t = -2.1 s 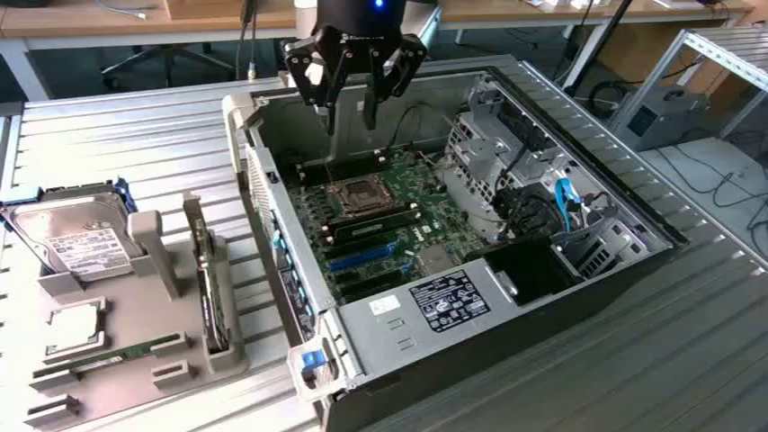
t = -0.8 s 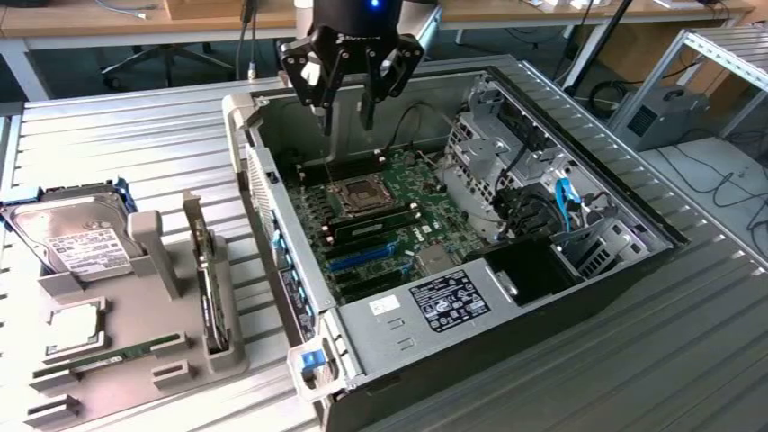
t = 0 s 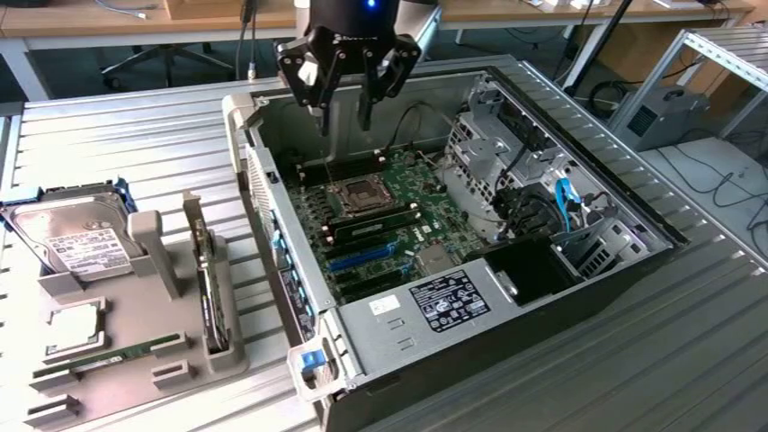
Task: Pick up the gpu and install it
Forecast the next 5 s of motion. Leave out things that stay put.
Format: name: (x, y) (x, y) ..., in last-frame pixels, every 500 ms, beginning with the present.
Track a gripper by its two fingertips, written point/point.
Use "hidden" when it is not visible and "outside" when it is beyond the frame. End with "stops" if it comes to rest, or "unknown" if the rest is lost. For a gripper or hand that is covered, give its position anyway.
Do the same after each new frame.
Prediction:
gripper: (362, 125)/(326, 130) (360, 125)/(324, 130) (357, 126)/(321, 131) (355, 126)/(320, 131) (339, 129)/(336, 130) (338, 130)/(337, 130) (337, 130)/(336, 130) (334, 130)/(334, 130) (332, 131)/(331, 131) stops

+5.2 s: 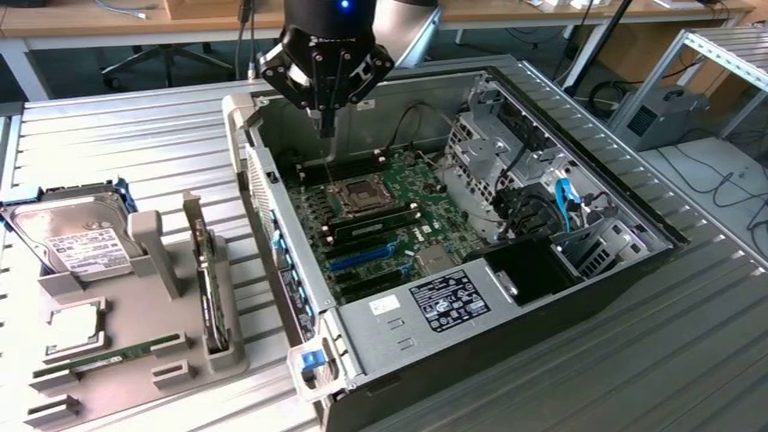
gripper: (326, 132)/(326, 132) (324, 132)/(324, 132) (322, 133)/(322, 133) (320, 133)/(320, 133) (318, 133)/(318, 133) (316, 134)/(315, 134) (314, 134)/(314, 134) (313, 134)/(313, 134) (311, 134)/(311, 135) stops

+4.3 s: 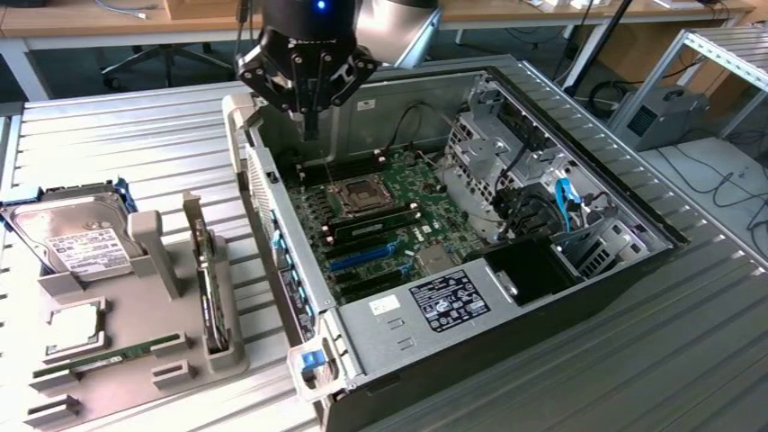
gripper: (310, 135)/(310, 135) (308, 135)/(307, 135) (304, 136)/(304, 136) (301, 136)/(301, 136) (297, 137)/(297, 137) (293, 138)/(293, 138) (290, 139)/(289, 139) (286, 139)/(285, 139) (281, 140)/(280, 140) (276, 141)/(276, 141) (272, 142)/(271, 142)

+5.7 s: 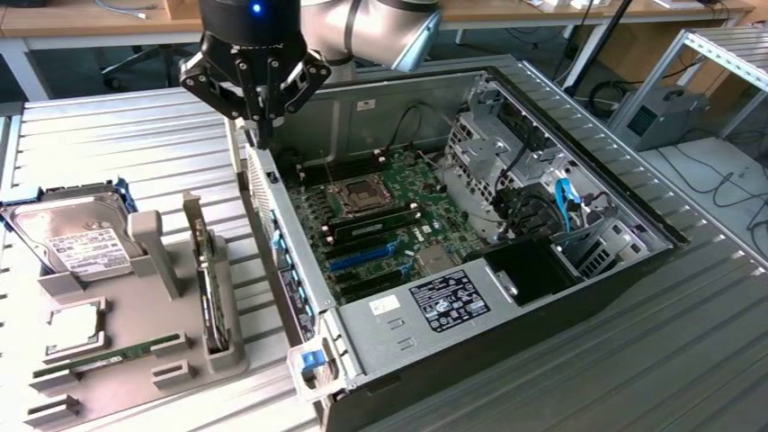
gripper: (268, 143)/(267, 143) (266, 143)/(265, 143) (263, 144)/(263, 144) (260, 145)/(259, 145) (256, 145)/(256, 145) (252, 146)/(252, 146) (249, 147)/(248, 147) (244, 148)/(243, 148) (241, 148)/(240, 148) (237, 149)/(237, 149) (233, 150)/(232, 150)

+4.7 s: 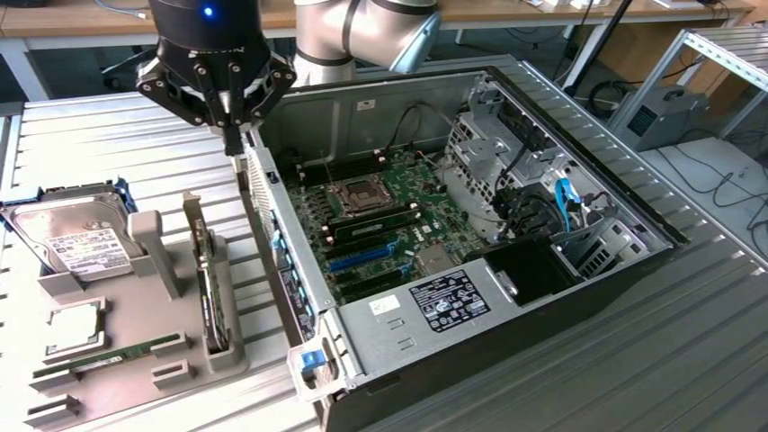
gripper: (236, 149)/(236, 149) (231, 150)/(231, 150) (227, 151)/(227, 151) (223, 152)/(222, 152) (219, 153)/(219, 153) (216, 153)/(216, 153) (210, 154)/(210, 155) (201, 156)/(201, 156) (198, 157)/(197, 157) (193, 158)/(192, 158) (189, 159)/(189, 159)

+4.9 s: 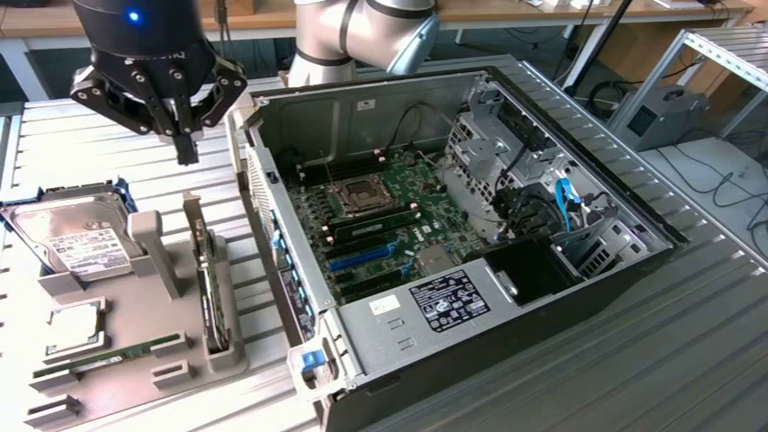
gripper: (190, 159)/(189, 159) (184, 160)/(183, 160) (180, 161)/(180, 161) (177, 161)/(177, 161) (174, 162)/(173, 162) (172, 163)/(171, 163) (168, 163)/(167, 163) (165, 164)/(164, 164) (161, 165)/(160, 165) (156, 166)/(155, 166) (153, 166)/(152, 167)

